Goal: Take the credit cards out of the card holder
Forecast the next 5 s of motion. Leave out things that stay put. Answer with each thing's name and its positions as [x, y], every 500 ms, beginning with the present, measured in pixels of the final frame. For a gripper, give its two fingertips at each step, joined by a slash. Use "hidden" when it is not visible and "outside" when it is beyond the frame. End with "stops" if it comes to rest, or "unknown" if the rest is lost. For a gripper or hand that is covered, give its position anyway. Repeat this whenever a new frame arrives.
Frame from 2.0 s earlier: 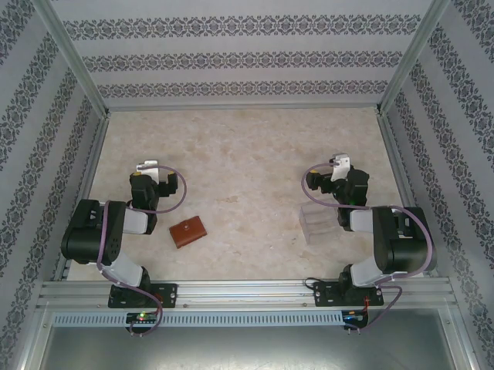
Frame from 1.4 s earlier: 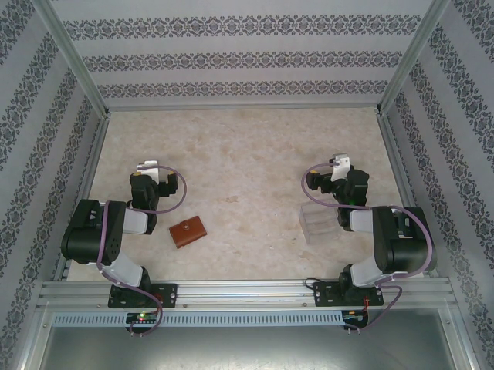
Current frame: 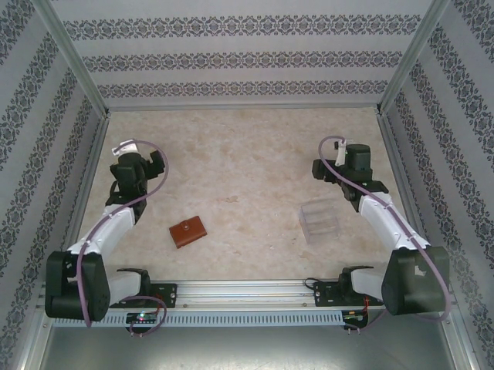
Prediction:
clear acrylic card stand: [320, 220] [320, 220] [320, 220] [320, 220] [319, 221] [316, 222] [301, 211] [265, 182] [254, 173] stops
robot's left gripper: [125, 162]/[153, 153] [147, 178]/[173, 169] [140, 176]/[168, 170] [135, 176]/[163, 170] [133, 176]/[162, 171] [133, 176]/[162, 171] [133, 176]/[162, 172] [133, 180]/[162, 175] [136, 181]/[165, 177] stops
robot's right gripper: [318, 164]/[340, 165] [308, 189]/[323, 190] [303, 207]/[310, 207] [303, 209]/[309, 209] [301, 212]/[306, 212] [302, 213]/[303, 213] [288, 200]/[289, 200] [251, 169]/[251, 169] [240, 161]/[240, 161] stops

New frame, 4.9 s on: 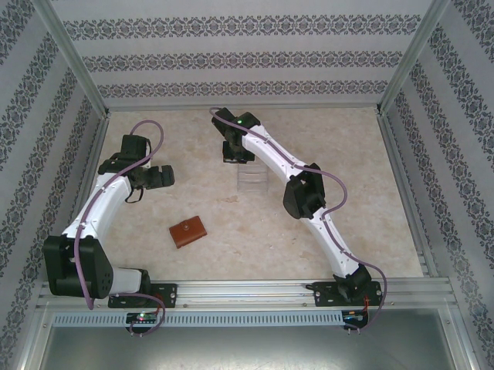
brown leather card holder: [188, 232] [188, 232] [188, 232] [196, 233] [211, 237] stops
robot's left gripper: [140, 182]/[168, 178] [146, 185]/[173, 181] [166, 217]/[191, 210] [179, 232]/[204, 225] [210, 218]/[235, 218] [207, 209]/[232, 208] [193, 231]/[207, 227] [196, 234]/[205, 230] [199, 234]/[205, 231] stops
robot's right gripper: [238, 161]/[240, 161] [236, 158]/[240, 158] [227, 160]/[234, 160] [227, 173]/[235, 173] [245, 177]/[253, 177] [252, 191]/[260, 192] [234, 212]/[239, 207] [223, 231]/[223, 223] [227, 241]/[225, 231] stops

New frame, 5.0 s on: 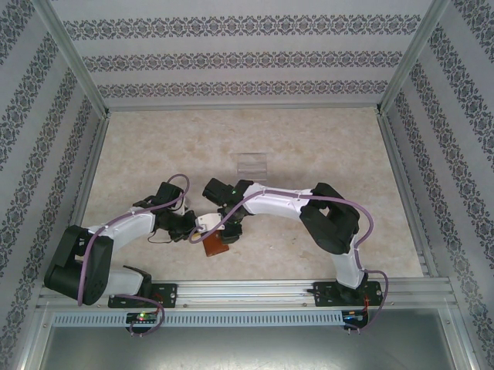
robot's left gripper: [201, 233]/[203, 232] [201, 233]/[202, 232] [201, 233]/[202, 232] [201, 232]/[202, 232] [197, 229]/[201, 227] [191, 227]/[196, 225] [189, 227]/[196, 224] [192, 229]/[199, 226] [202, 228]/[216, 225] [211, 233]/[229, 232] [209, 237]/[231, 236]
robot's right gripper: [224, 241]/[221, 231] [223, 241]/[221, 231] [221, 236]/[221, 235] [217, 236]/[218, 227] [217, 221]/[223, 216] [221, 231]/[235, 228] [219, 231]/[232, 229] [230, 234]/[233, 234] [239, 236]/[240, 236] stops

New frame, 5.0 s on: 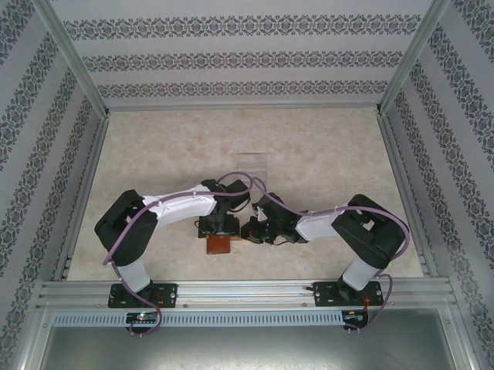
brown leather card holder: [218, 238] [218, 238] [218, 237] [219, 237] [221, 236] [235, 228] [250, 220] [248, 220] stops
pale credit card: hidden hidden hidden hidden [223, 235] [239, 228] [254, 220] stops
robot's left gripper: [209, 237]/[231, 236] [208, 236]/[229, 237] [206, 232]/[225, 233] [202, 230]/[215, 230] [202, 236]/[207, 235] [224, 223]/[225, 223] [232, 219]/[237, 217] [229, 216]/[233, 215] [229, 222]/[232, 221] [222, 225]/[228, 223] [214, 227]/[223, 226]
robot's right gripper: [240, 237]/[240, 237] [239, 237]/[240, 237] [239, 237]/[240, 237] [242, 236]/[242, 236] [247, 236]/[247, 236] [268, 222]/[268, 223] [280, 221]/[285, 223] [275, 208]/[283, 210] [258, 219]/[270, 221] stops

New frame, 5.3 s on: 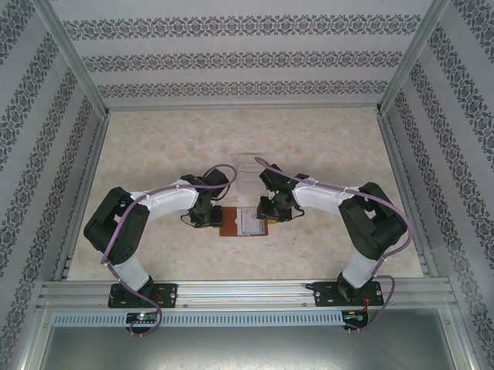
robot's left gripper: [208, 226]/[217, 226] [221, 201]/[229, 200] [236, 214]/[240, 213] [238, 220]/[241, 218] stops
robot's right gripper: [261, 218]/[269, 219] [260, 219]/[267, 221] [259, 220]/[266, 221] [260, 220]/[266, 221] [261, 220]/[267, 222] [254, 217]/[259, 218] stops

